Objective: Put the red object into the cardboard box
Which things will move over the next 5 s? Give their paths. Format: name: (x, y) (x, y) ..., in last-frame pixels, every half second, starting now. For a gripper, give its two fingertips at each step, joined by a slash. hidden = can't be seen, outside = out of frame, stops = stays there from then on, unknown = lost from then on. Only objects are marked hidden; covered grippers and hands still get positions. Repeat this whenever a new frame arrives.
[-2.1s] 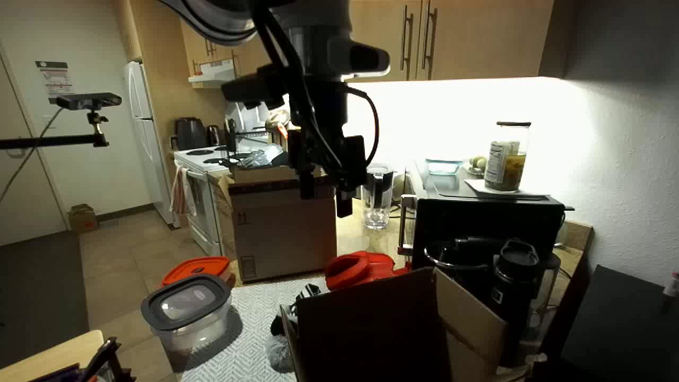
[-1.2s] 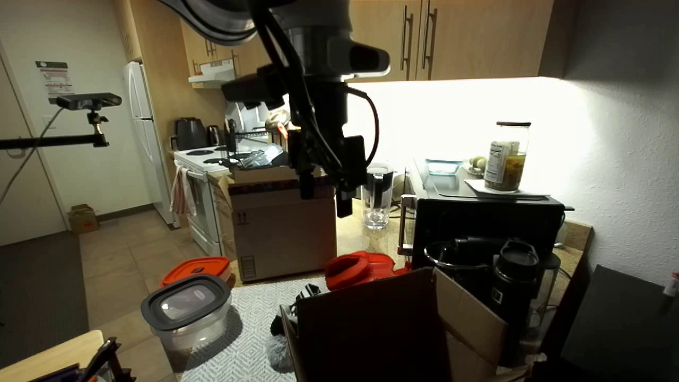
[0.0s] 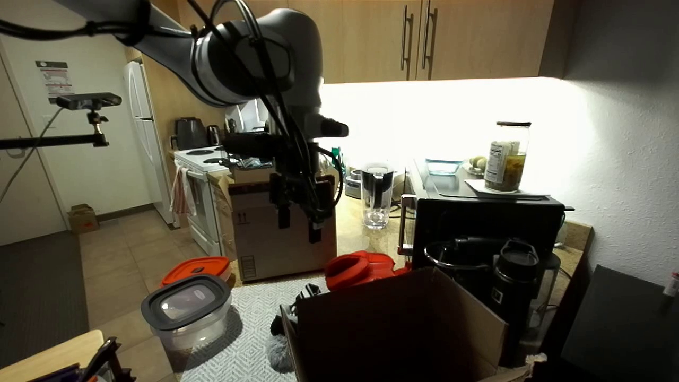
gripper: (314, 242)/(286, 230) (324, 259)/(297, 249) (336, 269)/(309, 262) (339, 277)/(312, 270) (340, 275)/(315, 269) (345, 266)/(322, 259) (342, 263)/(322, 254) (345, 257)/(327, 249) (358, 268)/(340, 259) (362, 268)/(344, 259) (356, 264)/(338, 255)

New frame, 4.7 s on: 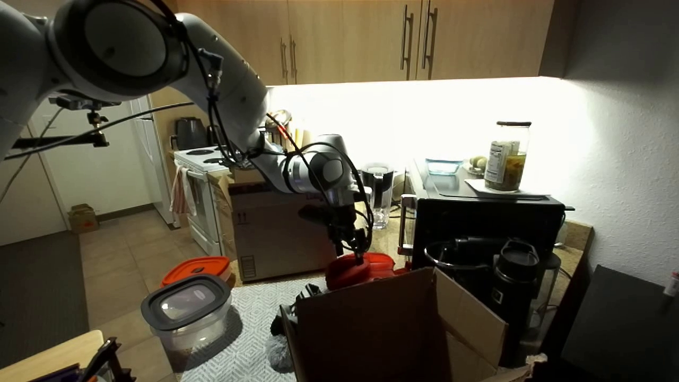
red oven mitt: (348, 272) (348, 272) (349, 268) (349, 263) (350, 259) (354, 247) (358, 236) (369, 234) (384, 236) (410, 270) (430, 301)
gripper: (360, 264)/(342, 256) (353, 265)/(338, 256) (349, 267)/(342, 262) (346, 264)/(344, 263) (349, 250)/(346, 249) (350, 234)/(348, 233) (355, 225)/(353, 223) (367, 223)/(365, 221) (379, 225)/(377, 222) (402, 245)/(400, 242) (423, 271)/(421, 266)

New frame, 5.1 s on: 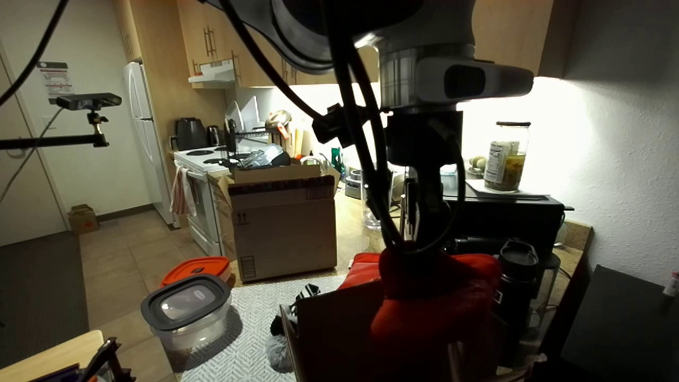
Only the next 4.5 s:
red oven mitt: (435, 309) (434, 304) (419, 340) (401, 346) (393, 345) (369, 380) stops
gripper: (424, 272)/(422, 267) (424, 274)/(423, 269) (406, 310)/(405, 303) (388, 324)/(388, 317) (387, 309)/(386, 302) (389, 308)/(384, 285) (386, 296)/(376, 265) (357, 250)/(340, 231) (321, 243)/(303, 226) (304, 248)/(284, 232)

